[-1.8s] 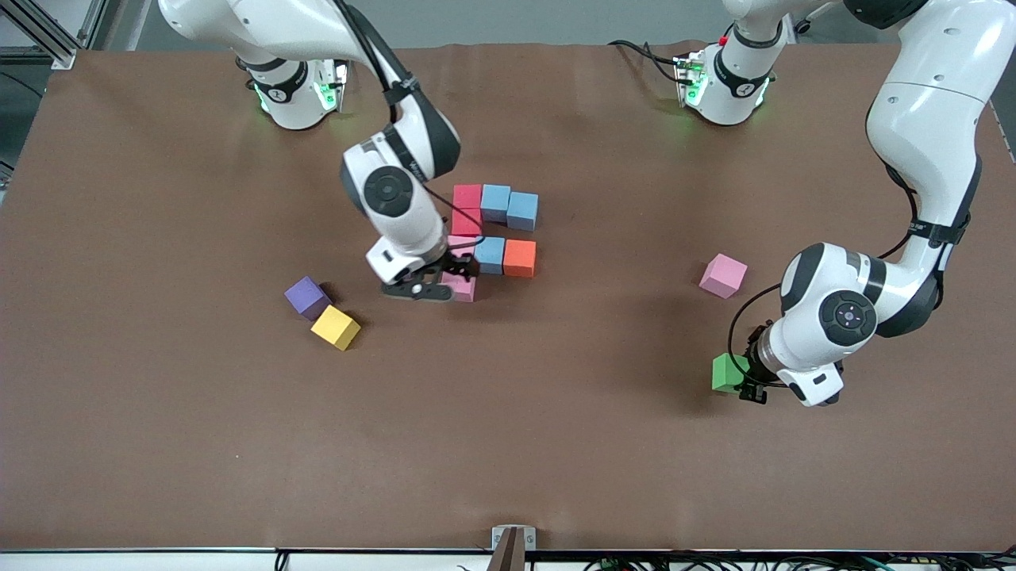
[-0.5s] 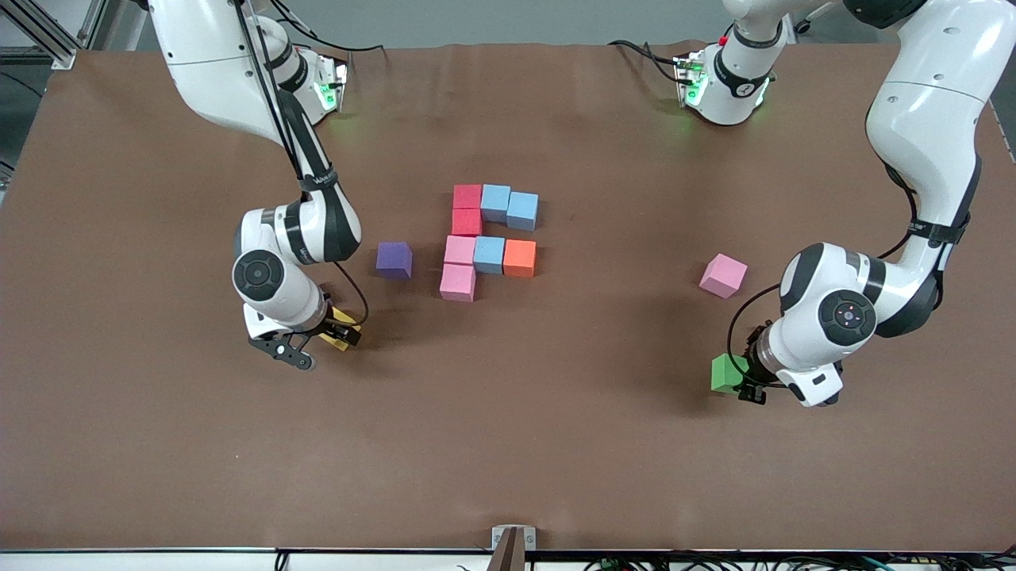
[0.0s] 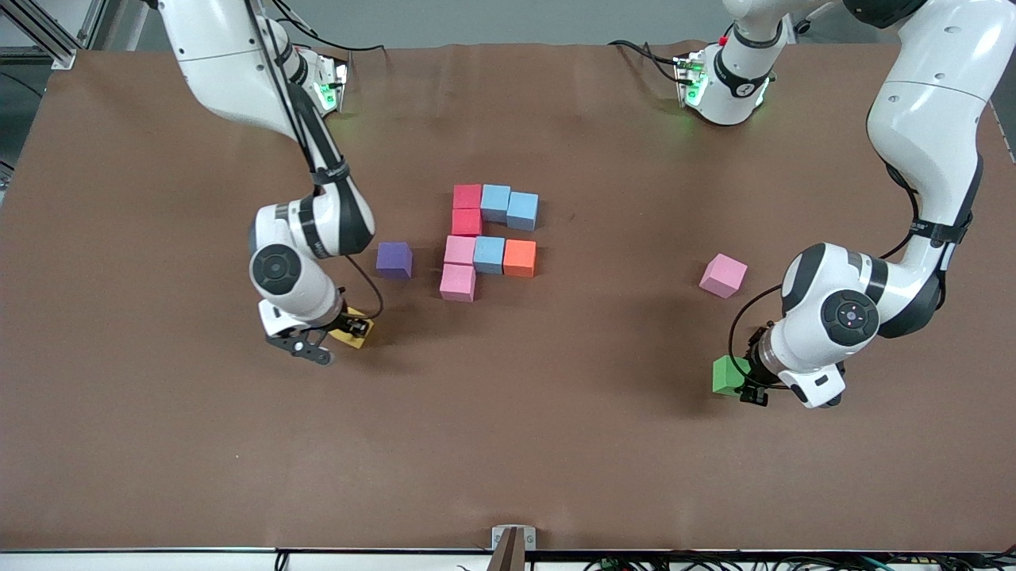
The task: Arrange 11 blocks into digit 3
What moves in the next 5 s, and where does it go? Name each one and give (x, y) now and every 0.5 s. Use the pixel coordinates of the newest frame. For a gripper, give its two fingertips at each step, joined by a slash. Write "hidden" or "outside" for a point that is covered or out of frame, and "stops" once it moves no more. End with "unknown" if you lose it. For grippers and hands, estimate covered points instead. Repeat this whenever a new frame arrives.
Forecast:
yellow block: (352, 328) (405, 327) (433, 324) (447, 320) (452, 318) stops
robot's right gripper: (336, 325)/(358, 333) (388, 323)/(412, 327) (422, 320)/(447, 320) (433, 313)/(457, 313) (444, 312)/(468, 313) (443, 313)/(467, 313) (441, 312)/(465, 313) (440, 312)/(464, 313) (439, 313)/(463, 314) (429, 311)/(471, 313) (429, 313)/(472, 315)

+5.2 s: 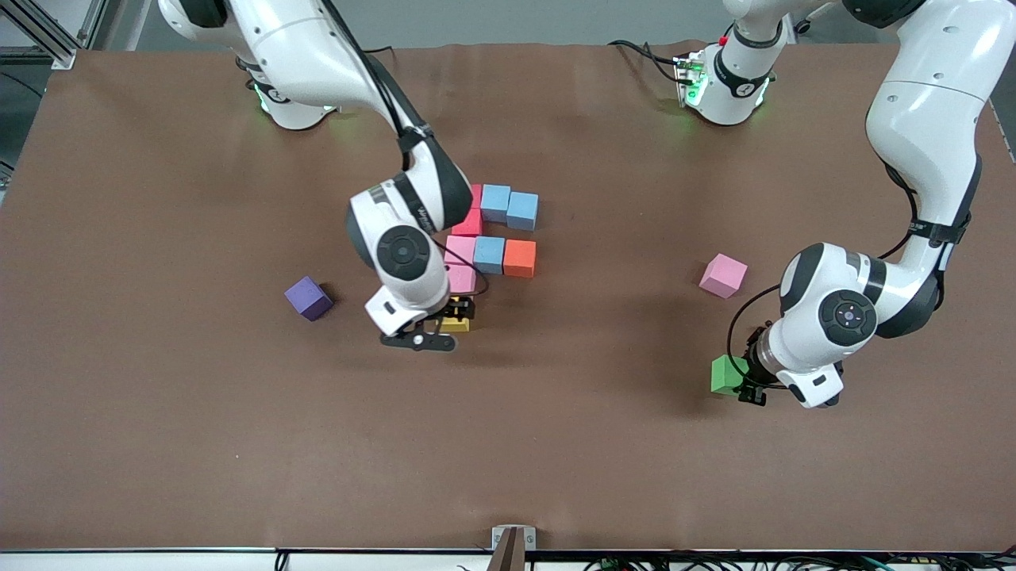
green block: (729, 374) (687, 367) (622, 351) (549, 329) (510, 315) (491, 311) (484, 313) (479, 316) stops
robot's left gripper: (740, 391)/(743, 366) (716, 388)/(720, 362) (629, 367)/(633, 341) (549, 342)/(553, 318) (509, 319)/(513, 296) (495, 321)/(498, 298) (487, 323)/(490, 300) (487, 333)/(491, 302) (498, 349)/(501, 310) (575, 348)/(578, 306) (689, 340)/(697, 299)
robot's right gripper: (412, 313)/(457, 317) (317, 317)/(366, 326) (191, 324)/(244, 322) (81, 299)/(142, 299) (28, 280)/(93, 283) (19, 276)/(87, 278) (29, 265)/(97, 265) (29, 262)/(97, 262) (18, 256)/(88, 257) (30, 242)/(101, 239) (41, 230)/(111, 226)

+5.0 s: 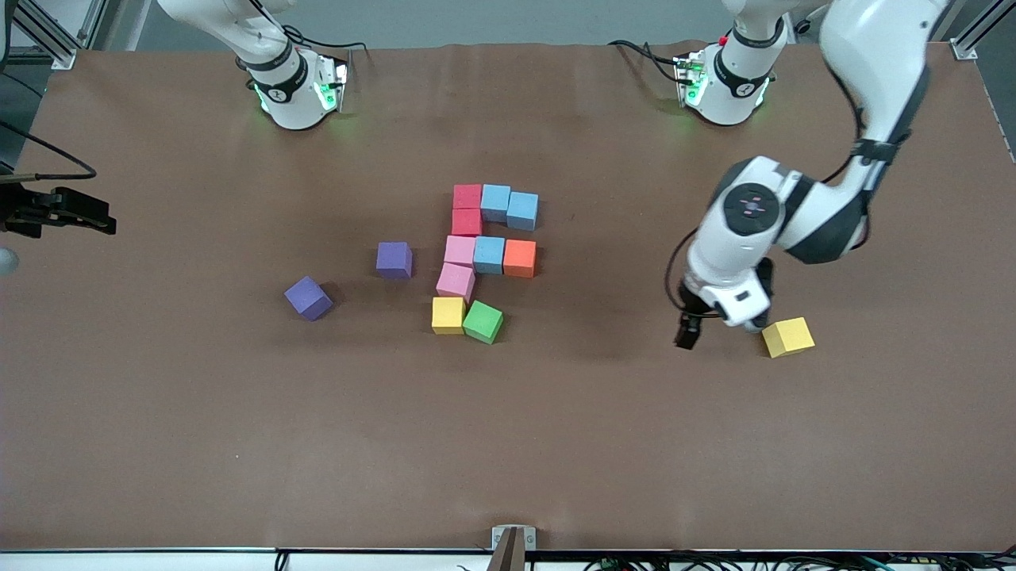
yellow block: (787, 336) (787, 336) (787, 336) (786, 337) (782, 336) (754, 341) (670, 352) (584, 351) (546, 344) (522, 339) (515, 338)
robot's left gripper: (678, 342)/(686, 300) (787, 334)/(791, 293) (813, 347)/(803, 305) (803, 353)/(793, 312) (797, 356)/(789, 316) (766, 356)/(765, 331) (669, 367)/(670, 341) (579, 364)/(582, 339) (543, 355)/(547, 331) (520, 349)/(524, 325) (512, 349)/(516, 326)
robot's right gripper: (42, 231)/(111, 227) (40, 227)/(109, 224) (39, 228)/(109, 224) (44, 228)/(114, 223) (27, 229)/(97, 226) (27, 228)/(96, 224) (29, 215)/(98, 210) (34, 184)/(103, 179) (31, 165)/(100, 159) stops

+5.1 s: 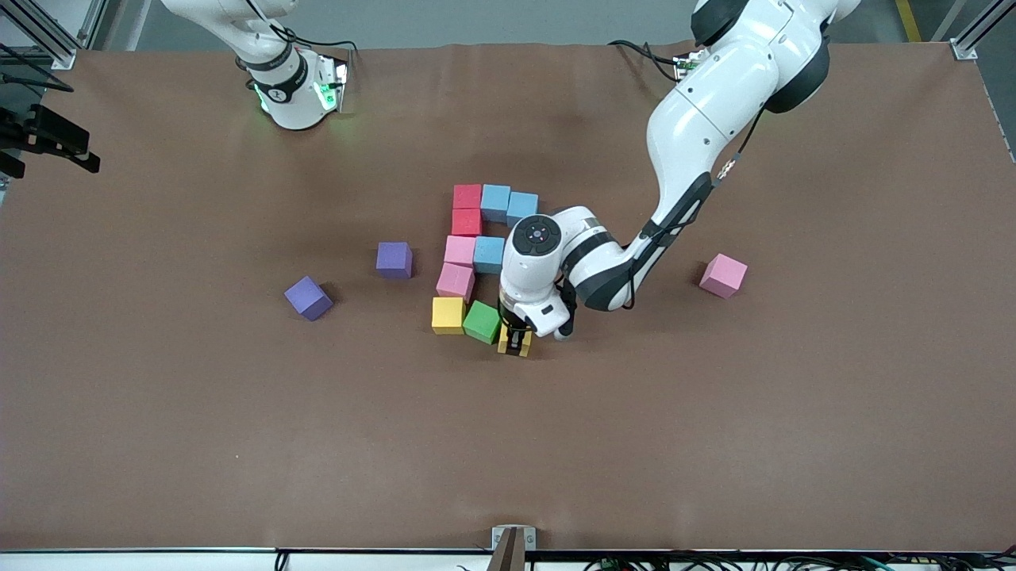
yellow block: (514, 338) (514, 336) (514, 335) (514, 333) (511, 326) (508, 320) (508, 314) stops
robot's left gripper: (511, 348)/(515, 326) (511, 348)/(514, 325) (512, 346)/(515, 324) (511, 343)/(514, 320) (508, 337)/(512, 315) (505, 332)/(508, 310) (506, 331)/(510, 297) (510, 336)/(514, 297) (517, 340)/(518, 300) (545, 347)/(548, 302) (625, 356)/(653, 317)

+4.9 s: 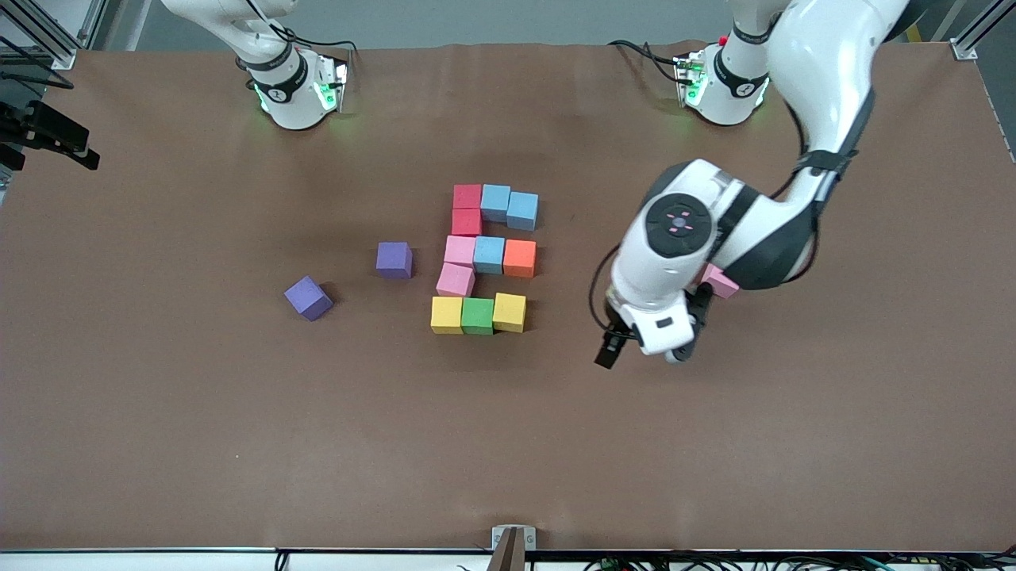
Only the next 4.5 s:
robot's left gripper: (606, 357)/(626, 313) (700, 352)/(744, 328) (805, 351)/(859, 342) (887, 318)/(945, 315) (910, 260)/(975, 259) (928, 244)/(998, 240) (922, 244)/(992, 241) (926, 244)/(996, 240) (932, 243)/(1004, 239) (933, 230)/(1005, 226)

